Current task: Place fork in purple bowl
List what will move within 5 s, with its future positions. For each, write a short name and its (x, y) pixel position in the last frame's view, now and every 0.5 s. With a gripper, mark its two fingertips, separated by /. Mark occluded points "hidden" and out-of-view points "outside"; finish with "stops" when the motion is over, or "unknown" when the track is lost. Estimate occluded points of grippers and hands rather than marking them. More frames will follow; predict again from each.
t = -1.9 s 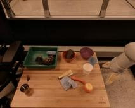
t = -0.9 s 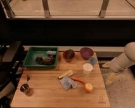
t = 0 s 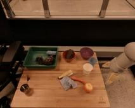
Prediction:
robot's right gripper: (107, 83)/(104, 67) (107, 83)/(103, 68) (99, 85)/(95, 70) (87, 88)/(85, 72) (79, 91)/(77, 75) (72, 91)/(71, 76) (65, 90)/(66, 75) (64, 89)/(65, 75) (64, 89)/(65, 74) (56, 85)/(58, 71) (51, 84)/(53, 71)

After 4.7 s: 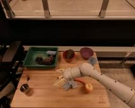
robot's right gripper: (55, 85)/(57, 71) (49, 84)/(51, 71) (46, 83)/(48, 71) (42, 83)/(44, 71) (37, 84)/(39, 71) (29, 85)/(30, 72) (29, 85)/(31, 72) (28, 85)/(29, 72) (25, 84)/(26, 73) (25, 80)/(26, 77) (25, 79)/(25, 78)

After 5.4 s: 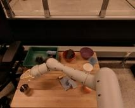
metal fork: (28, 84) (28, 84) (28, 84) (28, 84) (28, 84) (28, 84) (28, 84) (28, 84) (27, 83) (27, 82) (26, 81)
robot's right gripper: (22, 77)/(22, 77) (20, 76)/(20, 75) (20, 80)/(20, 71) (20, 81)/(21, 68) (22, 81)/(24, 69) (24, 81)/(26, 69) (27, 82)/(30, 70) (29, 81)/(31, 73) (31, 77)/(31, 76) (28, 76)/(29, 75) (28, 73)/(28, 72)

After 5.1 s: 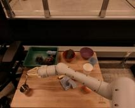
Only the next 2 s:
metal fork: (26, 81) (35, 77) (45, 75) (50, 74) (54, 74)
robot's right gripper: (29, 73)/(29, 72) (39, 70)/(39, 69) (49, 68)/(50, 67) (58, 68)/(59, 67) (58, 67)/(58, 67)

